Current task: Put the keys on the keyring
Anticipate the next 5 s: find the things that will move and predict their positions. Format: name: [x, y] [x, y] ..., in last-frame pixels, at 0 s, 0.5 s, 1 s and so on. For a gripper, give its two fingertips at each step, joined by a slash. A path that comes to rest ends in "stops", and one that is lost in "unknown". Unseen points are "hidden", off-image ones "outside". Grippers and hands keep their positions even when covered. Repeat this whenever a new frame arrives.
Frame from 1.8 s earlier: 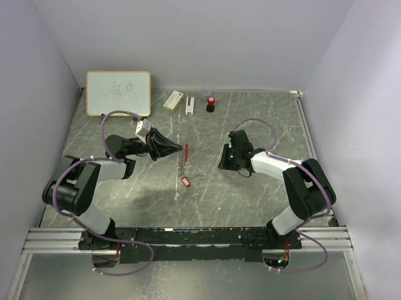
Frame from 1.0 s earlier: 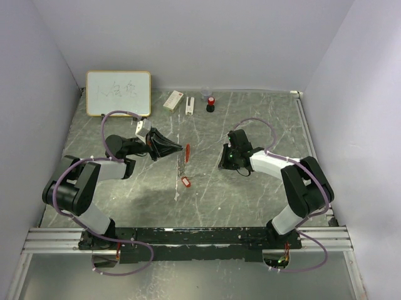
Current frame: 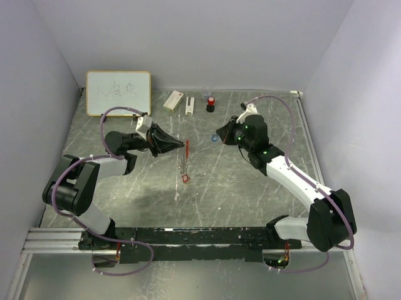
metal keyring with red handle: [185, 155] [190, 153] [193, 153] [194, 152] [193, 149] stops
key with red tag: [185, 178] [190, 174] [195, 174] [197, 172] [194, 168] [191, 168] [192, 171] [192, 169] [195, 169] [195, 168] [192, 170]
key with blue tag: [215, 137] [208, 133] [202, 134] [198, 138] stops
robot's left gripper: [184, 145]/[184, 145] [189, 143]/[189, 143] [193, 140]/[193, 140] [195, 140]/[195, 140] [194, 137]/[194, 137] stops
robot's right gripper: [217, 130]/[218, 131] [211, 122]/[211, 122] [206, 126]/[207, 126] [198, 133]/[199, 133] [197, 135]/[198, 135] [199, 136]/[199, 136] [198, 135]/[199, 135] stops

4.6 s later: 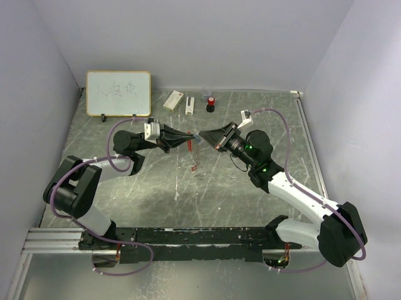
robot's left gripper: [194, 137]/[194, 137] [194, 137]/[194, 137] [196, 139]/[196, 139] [198, 137]/[198, 137] [198, 133]/[199, 140] [197, 131]/[199, 139] [195, 129]/[197, 137] [194, 129]/[196, 137] [195, 126]/[197, 135] [198, 127]/[200, 135] [199, 128]/[200, 133]

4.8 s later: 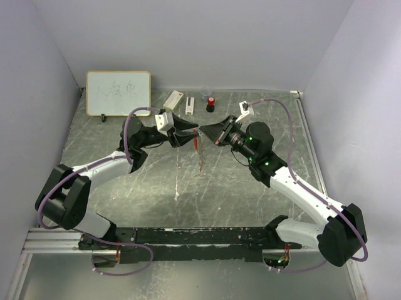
metal keyring with red handle: [199, 146] [201, 147] [204, 149] [194, 145] [199, 145] [202, 146] [200, 150] [199, 153] [198, 155] [198, 155] [202, 151]
key with red tag: [200, 168] [204, 169] [208, 170] [187, 156] [191, 161] [193, 164] [191, 165] [189, 167] [189, 171] [189, 171] [193, 168]
robot's left gripper: [198, 126]/[200, 134] [201, 132]/[201, 132] [201, 130]/[202, 135] [202, 132]/[202, 133] [202, 133]/[202, 133] [200, 132]/[200, 132] [198, 134]/[198, 134] [198, 138]/[198, 138] stops
robot's right gripper: [200, 127]/[201, 127] [201, 127]/[201, 127] [201, 127]/[201, 127] [201, 127]/[201, 127] [202, 125]/[204, 125] [217, 121]/[223, 119] [209, 133]/[213, 129] [203, 142]/[205, 137] [201, 142]/[202, 140] stops

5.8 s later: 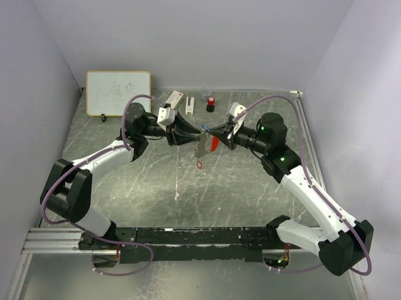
metal keyring with red handle: [207, 144] [206, 142] [205, 139] [203, 142] [201, 146] [205, 147] [204, 145] [206, 145] [207, 147] [206, 145] [208, 136]
key with red tag: [199, 164] [203, 162] [206, 161] [204, 161] [200, 162] [206, 163] [201, 166] [200, 163] [201, 170] [203, 167] [199, 152]
key with blue tag: [206, 129] [206, 128] [207, 128] [207, 129] [206, 129] [207, 129] [209, 127] [211, 131] [211, 131] [211, 128] [210, 121]
robot's left gripper: [201, 133]/[200, 139] [199, 132]/[199, 139] [199, 128]/[199, 136] [201, 130]/[201, 137] [203, 131]/[203, 134] [204, 132]/[204, 132] [206, 129]/[206, 129] [206, 134]/[206, 134] [207, 136]/[207, 136] [198, 122]/[202, 133] [192, 115]/[197, 125]
robot's right gripper: [209, 131]/[210, 130] [211, 129]/[212, 128] [211, 131]/[211, 130] [210, 131]/[211, 131] [210, 132]/[210, 131] [211, 131]/[211, 131] [212, 129]/[212, 129] [213, 131]/[214, 130] [213, 131]/[214, 130] [214, 127]/[214, 127] [213, 119]/[213, 119]

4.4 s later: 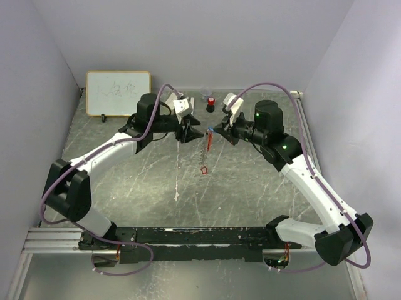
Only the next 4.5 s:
metal keyring with red handle: [206, 146] [208, 135] [205, 141] [203, 138] [203, 136] [207, 134] [205, 137] [203, 140] [203, 143] [204, 144]
key with red tag: [204, 169] [199, 152] [203, 153] [207, 152] [203, 158] [204, 158] [206, 157] [208, 156] [205, 154] [202, 155]
key with blue tag: [211, 129] [211, 121] [210, 122] [210, 122] [210, 121] [210, 118] [211, 120] [210, 122] [210, 124] [207, 126]
robot's left gripper: [200, 124]/[203, 135] [192, 115]/[197, 126] [194, 122]/[198, 130] [200, 127]/[203, 135] [200, 126]/[203, 134] [200, 126]/[203, 134] [201, 123]/[204, 130] [196, 121]/[199, 128] [200, 128]/[202, 133] [202, 131]/[203, 136]
robot's right gripper: [214, 128]/[214, 127] [213, 119]/[213, 119] [212, 120]/[212, 119] [211, 119]/[211, 118] [211, 118]/[212, 117] [212, 114]/[213, 114] [212, 116]/[212, 115] [213, 119]/[213, 118] [212, 121]/[212, 120] [209, 123]/[210, 123]

